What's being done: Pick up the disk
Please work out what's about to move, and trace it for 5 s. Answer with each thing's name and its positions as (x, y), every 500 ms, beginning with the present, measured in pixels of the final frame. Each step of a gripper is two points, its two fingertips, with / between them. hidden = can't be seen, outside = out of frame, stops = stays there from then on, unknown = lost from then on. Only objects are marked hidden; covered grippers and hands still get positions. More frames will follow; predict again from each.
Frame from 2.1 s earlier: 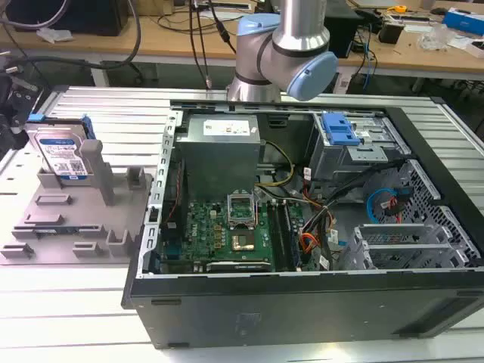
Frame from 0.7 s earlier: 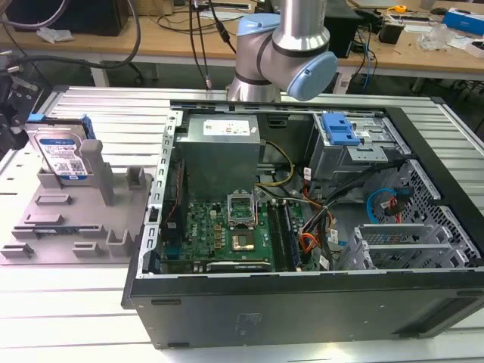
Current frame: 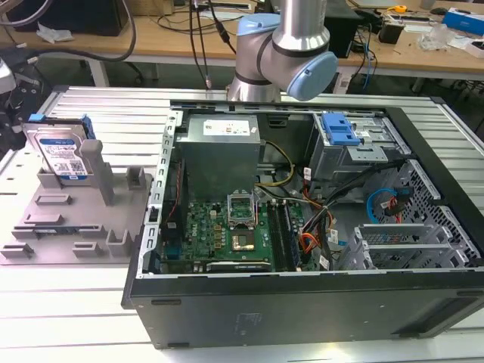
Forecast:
black robot gripper: (18, 148)/(17, 135) (19, 149)/(10, 136) (21, 148)/(5, 138) (27, 145)/(3, 143) (33, 143)/(0, 147) (33, 141)/(1, 151) (33, 141)/(3, 153) (32, 140)/(4, 156) (31, 139)/(6, 158) (30, 139)/(8, 159) (29, 139)/(11, 160)

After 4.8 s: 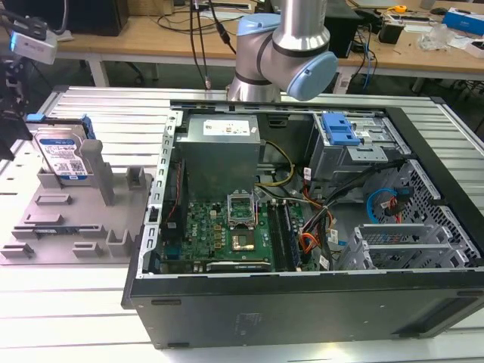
black robot gripper: (29, 139)/(10, 160) (29, 140)/(12, 160) (29, 140)/(15, 159) (32, 135)/(19, 154) (35, 131)/(22, 149) (38, 127)/(25, 144) (41, 123)/(28, 140) (43, 118)/(30, 134) (44, 112)/(32, 128) stops

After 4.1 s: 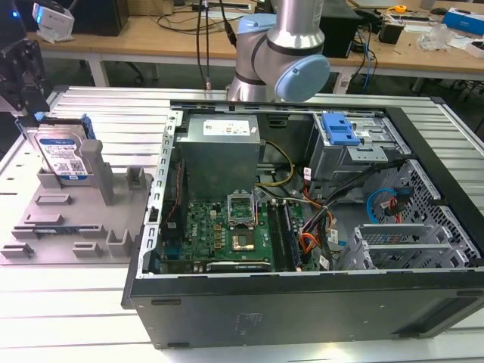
black robot gripper: (45, 111)/(33, 126) (44, 111)/(32, 126) (43, 111)/(31, 126) (42, 111)/(30, 126) (42, 111)/(30, 126) (43, 113)/(30, 127) (44, 115)/(32, 129) (45, 116)/(33, 131) (46, 118)/(34, 133) (47, 120)/(36, 135) (48, 122)/(37, 138)

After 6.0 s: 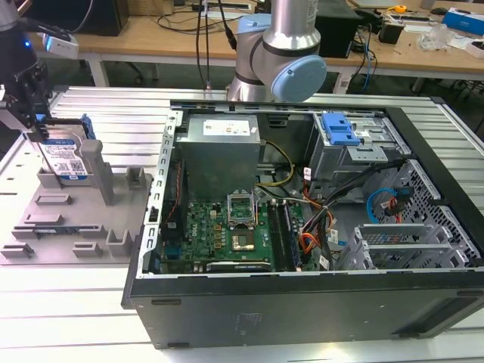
hard disk in blue caddy: (65, 152) (65, 152) (65, 151) (65, 151) (65, 151) (65, 150) (63, 146) (58, 137) (52, 122) (46, 105) (40, 88)
black robot gripper: (45, 132)/(40, 141) (45, 133)/(41, 141) (45, 134)/(41, 141) (45, 134)/(41, 141) (45, 134)/(41, 141) (44, 132)/(40, 140) (41, 128)/(37, 135) (36, 118)/(33, 126) (28, 100)/(24, 108) (19, 80)/(14, 87) (9, 59)/(4, 67)

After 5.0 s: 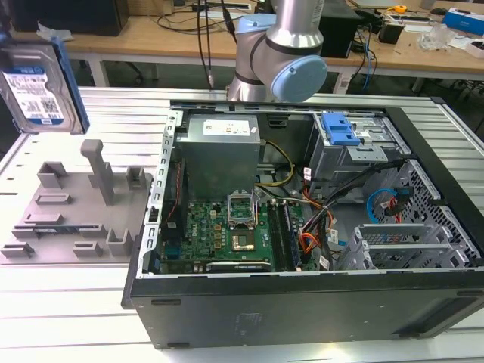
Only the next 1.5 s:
hard disk in blue caddy: (40, 88) (34, 71) (28, 57) (22, 44)
black robot gripper: (9, 59)/(4, 67) (2, 39)/(0, 46) outside outside

